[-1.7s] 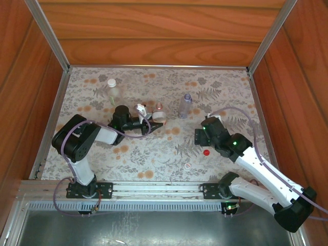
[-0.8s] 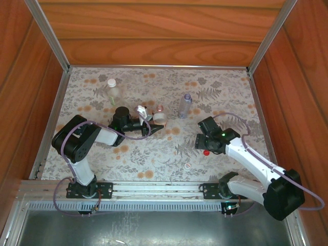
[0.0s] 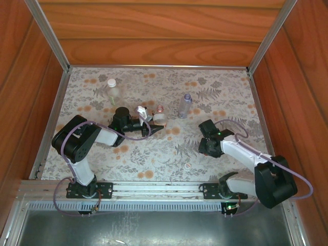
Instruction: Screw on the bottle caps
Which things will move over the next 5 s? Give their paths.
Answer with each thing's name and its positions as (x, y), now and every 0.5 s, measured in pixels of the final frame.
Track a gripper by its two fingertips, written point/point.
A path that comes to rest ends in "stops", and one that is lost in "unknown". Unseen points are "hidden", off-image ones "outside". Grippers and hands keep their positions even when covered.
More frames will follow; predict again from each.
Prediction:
red bottle cap: (206, 152) (201, 149) (195, 145) (186, 138) hidden hidden hidden hidden hidden hidden hidden
robot's right gripper: (203, 149)/(211, 152) (202, 150)/(207, 151) (192, 143)/(197, 144) (181, 136)/(189, 136) (180, 138)/(190, 136) (182, 137)/(191, 135) stops

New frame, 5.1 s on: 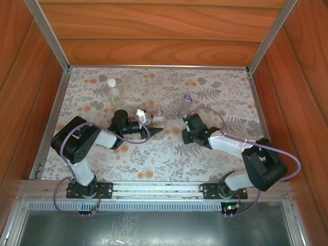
robot's right gripper: (184, 135)/(189, 133) (180, 122)/(185, 121) (177, 110)/(182, 108) (170, 104)/(176, 101) (161, 103)/(166, 100) (156, 108)/(161, 105) stops

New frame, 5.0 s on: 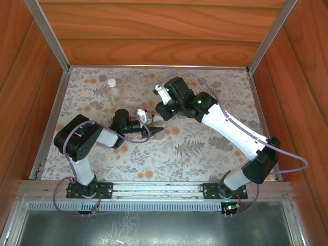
clear bottle with red neck ring: (159, 122) (159, 121) (159, 122) (159, 122) (159, 120) (159, 116) stops
robot's left gripper: (161, 119)/(163, 129) (161, 119)/(164, 129) (162, 120)/(164, 129) (162, 121)/(163, 130) (161, 118)/(163, 127) (158, 112)/(163, 120) stops
robot's right gripper: (157, 110)/(162, 107) (157, 109)/(162, 106) (156, 111)/(161, 107) (156, 114)/(160, 109) (157, 112)/(161, 107) (159, 106)/(164, 103) (162, 104)/(167, 102) stops

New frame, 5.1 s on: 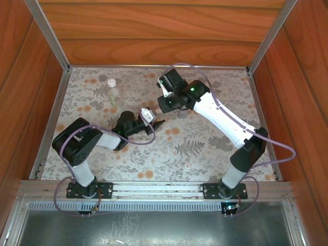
robot's right gripper: (162, 106)/(167, 104) (163, 107)/(168, 105) (164, 109)/(169, 107) (164, 111)/(169, 108) (163, 111)/(168, 108) (163, 110)/(168, 108) (163, 110)/(168, 108) (163, 110)/(169, 107) (162, 110)/(169, 107) (157, 110)/(170, 105) (156, 102)/(170, 96)

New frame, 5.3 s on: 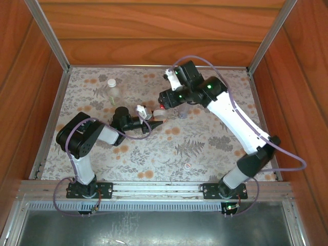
robot's left gripper: (160, 114)/(162, 122) (159, 114)/(161, 121) (159, 114)/(161, 121) (159, 114)/(161, 122) (159, 114)/(161, 122) (159, 114)/(161, 122) (159, 114)/(161, 122) (159, 114)/(161, 122) (159, 117)/(161, 125) (159, 120)/(160, 128) (159, 120)/(159, 128)
robot's right gripper: (159, 101)/(174, 95) (166, 96)/(174, 94) (162, 100)/(167, 99) (161, 101)/(165, 100) (160, 101)/(164, 100) (161, 100)/(163, 100) (161, 101)/(165, 100) (160, 100)/(167, 99) (162, 106)/(169, 97) (162, 111)/(164, 102) (160, 112)/(162, 103)

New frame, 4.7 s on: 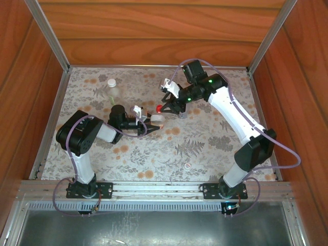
robot's left gripper: (159, 120)/(159, 128) (159, 121)/(159, 128) (159, 121)/(159, 128) (159, 121)/(159, 129) (158, 119)/(159, 126) (157, 116)/(159, 123) (158, 115)/(160, 122) (158, 114)/(160, 122) (158, 116)/(160, 124) (159, 120)/(160, 128) (159, 121)/(160, 128)
robot's right gripper: (161, 111)/(163, 102) (159, 113)/(160, 105) (157, 112)/(158, 106) (157, 112)/(158, 107) (156, 108)/(158, 104) (155, 105)/(160, 102) (156, 102)/(161, 101) (155, 106)/(163, 103) (157, 106)/(167, 99) (160, 108)/(163, 99) (158, 112)/(159, 104)

